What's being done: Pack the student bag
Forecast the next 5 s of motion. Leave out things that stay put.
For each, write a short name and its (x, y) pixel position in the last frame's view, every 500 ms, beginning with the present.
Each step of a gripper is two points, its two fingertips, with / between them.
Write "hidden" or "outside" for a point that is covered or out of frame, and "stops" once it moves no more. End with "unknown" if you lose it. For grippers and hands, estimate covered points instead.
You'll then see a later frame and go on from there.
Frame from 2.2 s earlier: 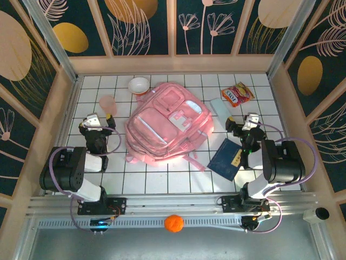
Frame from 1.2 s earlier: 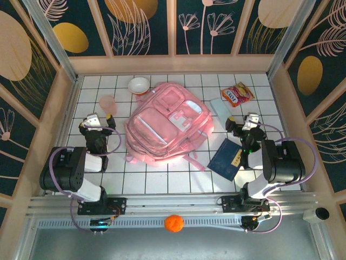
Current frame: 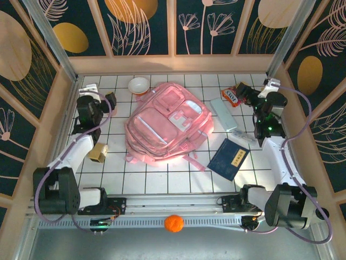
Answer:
white and orange bowl: (139, 86) (139, 86) (139, 86) (139, 86) (136, 86) (132, 85) stops
robot's left gripper: (94, 96)/(109, 93) (123, 102)/(134, 101) (133, 107)/(142, 107) (134, 116)/(141, 115) (133, 125)/(138, 124) (135, 131)/(141, 130) (132, 104)/(141, 107) (171, 132)/(174, 141) (175, 137)/(176, 150) (176, 133)/(178, 147) (177, 140)/(178, 142)
robot's right gripper: (243, 84)/(261, 89) (242, 99)/(252, 104) (219, 112)/(227, 118) (191, 135)/(198, 141) (190, 126)/(197, 132) (190, 111)/(196, 116) (204, 99)/(212, 103) (213, 114)/(221, 118) (214, 117)/(221, 122) stops

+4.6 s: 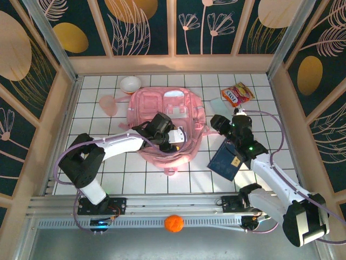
pink backpack: (167, 126) (166, 124) (163, 125) (162, 126) (161, 126) (161, 125) (159, 121) (157, 117) (157, 115) (158, 115) (160, 115)
robot's left gripper: (176, 133)/(178, 147) (177, 140)/(178, 140) (166, 127)/(166, 128) (160, 124)/(160, 125) (161, 122)/(161, 123) (160, 119)/(160, 120) (158, 114)/(158, 114) (161, 110)/(161, 110) (167, 105)/(167, 105) (170, 103)/(170, 104) (173, 106)/(173, 106)
robot's right gripper: (214, 118)/(221, 123) (213, 119)/(221, 123) (202, 123)/(212, 121) (203, 131)/(209, 125) (196, 129)/(200, 122) (197, 127)/(197, 125) (197, 123)/(198, 122) (187, 128)/(187, 127) (179, 134)/(180, 133) (182, 136)/(182, 135) (170, 141)/(170, 141)

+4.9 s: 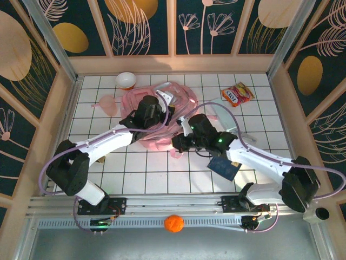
pink backpack: (159, 115) (160, 116) (161, 116) (161, 116) (163, 113) (167, 108) (173, 103) (177, 100) (178, 101) stops
robot's left gripper: (172, 106)/(173, 106) (173, 106)/(174, 106) (164, 109)/(173, 124) (163, 125)/(164, 142) (165, 132)/(166, 132) (168, 107)/(168, 108) (174, 99)/(174, 99) (176, 97)/(176, 97) (177, 91)/(177, 91) (176, 90)/(176, 91) (172, 97)/(173, 97)
robot's right gripper: (172, 142)/(172, 142) (178, 139)/(178, 139) (193, 143)/(193, 143) (192, 143)/(192, 143) (192, 142)/(192, 142) (186, 131)/(186, 131) (177, 129)/(177, 129) (169, 131)/(169, 131) (149, 125)/(149, 125) (146, 127)/(152, 127) (162, 126)/(172, 126)

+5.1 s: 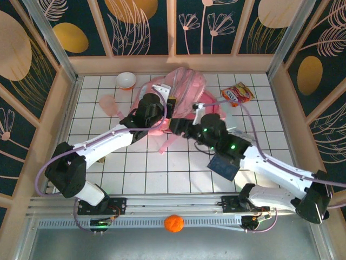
pink backpack: (178, 103) (175, 109) (172, 113) (168, 114) (165, 115) (169, 118) (174, 118) (171, 117) (170, 117) (167, 117) (165, 117)
robot's left gripper: (172, 97)/(172, 98) (172, 104)/(173, 104) (173, 114)/(174, 114) (173, 112)/(182, 123) (154, 122)/(166, 123) (146, 131)/(154, 127) (148, 114)/(156, 110) (144, 107)/(153, 103) (141, 119)/(150, 116) (143, 127)/(151, 125) (135, 130)/(144, 127)
robot's right gripper: (169, 121)/(179, 122) (200, 98)/(210, 104) (192, 97)/(199, 109) (188, 103)/(194, 112) (190, 115)/(191, 116) (190, 123)/(190, 123) (180, 132)/(181, 132) (161, 134)/(164, 140) (160, 147)/(167, 152) (191, 124)/(198, 129) (180, 130)/(187, 134)

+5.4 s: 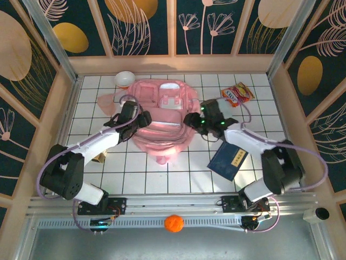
pink backpack: (163, 116) (186, 113) (186, 113) (181, 113) (172, 115) (167, 116) stops
dark blue notebook: (229, 159) (229, 159) (229, 159) (229, 159) (229, 159) (229, 159) (227, 158) (222, 156) (217, 154) (217, 152) (217, 150)
light blue pencil case: (225, 114) (230, 114) (233, 113) stops
robot's left gripper: (136, 120)/(147, 116) (175, 124)/(186, 124) (165, 125)/(175, 123) (146, 116)/(156, 112) (147, 116)/(157, 113) (187, 120)/(195, 120) (210, 136)/(218, 137) (206, 137)/(214, 138) (200, 137)/(207, 139) (201, 139)/(207, 140) (204, 141)/(210, 142)
robot's right gripper: (185, 122)/(192, 126) (229, 135)/(234, 142) (219, 123)/(225, 129) (196, 127)/(203, 131) (179, 136)/(186, 140) (237, 135)/(243, 143) (236, 159)/(240, 166) (227, 150)/(231, 157) (223, 161)/(226, 165) (224, 161)/(225, 162) (223, 159)/(224, 160)

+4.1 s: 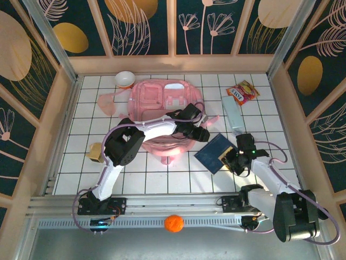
dark blue notebook: (216, 153) (217, 152) (217, 150) (217, 148) (213, 147) (209, 146) (205, 144) (203, 143) (203, 144) (204, 145) (203, 141)
robot's left gripper: (201, 138)/(207, 139) (201, 139)/(207, 141) (205, 141)/(210, 142) (210, 137)/(215, 138) (213, 137)/(218, 138) (211, 137)/(216, 138) (192, 135)/(199, 137) (190, 134)/(198, 137) (191, 135)/(196, 137) (196, 136)/(201, 137) (202, 148)/(205, 149)
robot's right gripper: (224, 162)/(226, 165) (224, 160)/(225, 161) (223, 159)/(224, 160) (223, 159)/(224, 161) (223, 159)/(223, 160) (219, 157)/(220, 158) (212, 153)/(212, 153) stops

